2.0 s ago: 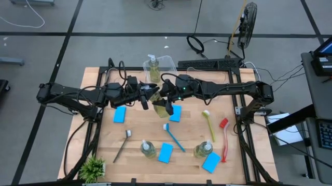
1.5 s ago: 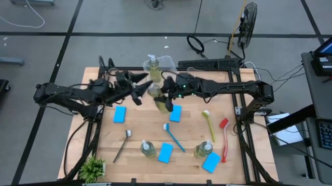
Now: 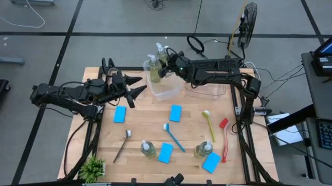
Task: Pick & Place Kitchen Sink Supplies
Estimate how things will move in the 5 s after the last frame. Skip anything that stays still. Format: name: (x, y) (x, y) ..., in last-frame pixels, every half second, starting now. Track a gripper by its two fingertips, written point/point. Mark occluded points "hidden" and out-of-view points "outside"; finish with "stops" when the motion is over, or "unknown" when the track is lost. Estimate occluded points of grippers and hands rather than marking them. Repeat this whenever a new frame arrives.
soap pump bottle: (163, 60) (164, 61) (164, 62) (164, 63) (164, 64) (164, 64) (164, 65) (164, 65) (164, 65) (164, 65) (165, 69)

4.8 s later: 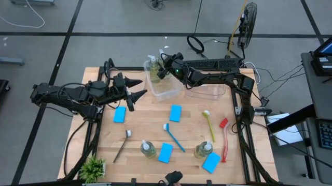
soap pump bottle: (164, 66) (165, 72) (166, 72) (166, 73) (166, 73) (166, 73) (166, 72) (167, 71) (167, 69) (167, 67) (168, 67)
robot's right gripper: (159, 64)/(166, 57) (158, 65)/(167, 56) (158, 67)/(166, 57) (162, 71)/(170, 61) (161, 69)/(171, 60) (163, 66)/(172, 58) (163, 66)/(171, 59) (162, 66)/(170, 59) (164, 64)/(168, 61) (165, 60)/(168, 58) (166, 58)/(169, 56)

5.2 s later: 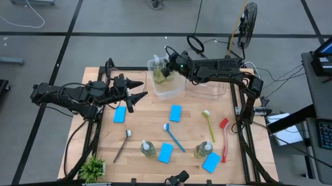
robot's right gripper: (165, 59)/(168, 56) (165, 61)/(169, 57) (166, 60)/(172, 54) (181, 81)/(185, 72) (208, 117)/(206, 108) (222, 131)/(219, 123) (217, 142)/(213, 134) (213, 145)/(208, 137) (211, 146)/(206, 139) stops

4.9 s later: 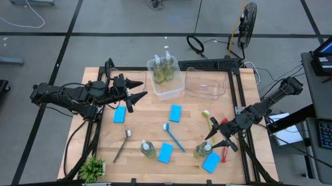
soap pump bottle: (203, 150) (202, 150) (202, 150) (202, 150) (202, 150) (200, 145) (198, 140) (195, 130) (191, 118) (187, 110) (183, 105)
robot's left gripper: (144, 82)/(148, 92) (144, 83)/(148, 92) (144, 83)/(148, 92) (144, 83)/(148, 92) (144, 83)/(148, 92) (145, 83)/(148, 92) (145, 84)/(148, 91) (152, 82)/(155, 90) (154, 77)/(158, 84) (157, 70)/(160, 77) (169, 68)/(173, 76)
robot's right gripper: (211, 148)/(206, 141) (208, 150)/(203, 143) (206, 152)/(200, 144) (204, 152)/(200, 145) (203, 150)/(200, 145) (202, 145)/(200, 141) (201, 135)/(199, 131) (198, 120)/(197, 116) (198, 108)/(197, 103) (191, 98)/(191, 94) (185, 96)/(184, 92)

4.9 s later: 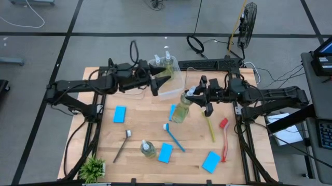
soap pump bottle: (183, 105) (181, 105) (181, 104) (181, 102) (182, 99) stops
robot's left gripper: (167, 68)/(171, 76) (174, 71)/(177, 79) (176, 72)/(179, 80) (173, 76)/(177, 84) (170, 86)/(172, 93) (175, 87)/(176, 95) (178, 91)/(179, 100) (183, 90)/(184, 98) (185, 89)/(187, 97) stops
robot's right gripper: (186, 96)/(185, 92) (184, 95)/(183, 91) (183, 94)/(183, 90) (183, 95)/(183, 91) (182, 89)/(183, 85) (183, 86)/(183, 82) (183, 86)/(183, 82) (183, 87)/(183, 83) (183, 86)/(183, 82) (180, 87)/(180, 84) (179, 88)/(179, 84)

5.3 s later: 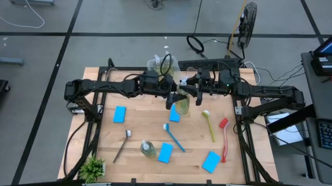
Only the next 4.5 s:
soap pump bottle: (183, 98) (182, 94) (167, 73) (163, 66) (169, 67) (170, 70) stops
robot's left gripper: (186, 89)/(187, 95) (184, 84)/(186, 91) (168, 64)/(173, 70) (161, 58)/(168, 63) (169, 61)/(175, 66) (172, 62)/(178, 67) (172, 64)/(178, 69) stops
robot's right gripper: (180, 88)/(180, 83) (186, 89)/(186, 83) (194, 91)/(194, 83) stops

